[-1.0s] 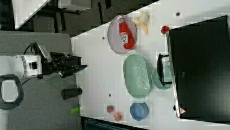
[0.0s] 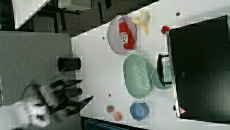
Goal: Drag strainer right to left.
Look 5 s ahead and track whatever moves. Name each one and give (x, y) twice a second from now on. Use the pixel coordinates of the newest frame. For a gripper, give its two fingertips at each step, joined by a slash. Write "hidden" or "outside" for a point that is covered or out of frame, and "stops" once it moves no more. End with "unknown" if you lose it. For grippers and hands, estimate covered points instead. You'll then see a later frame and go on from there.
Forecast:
green oval strainer: (137, 76) (137, 76) (137, 76) (137, 76) (135, 75) (129, 77) (122, 78) (115, 79) (109, 79) (102, 78) (99, 79)
robot gripper: (83, 80)/(93, 96) (104, 77)/(112, 92) (125, 73)/(130, 88) (136, 70)/(138, 84) (134, 67)/(135, 81) (126, 69)/(128, 82) (119, 70)/(121, 83) (112, 72)/(113, 84) (106, 71)/(108, 84) (101, 71)/(103, 83) (98, 73)/(99, 85)

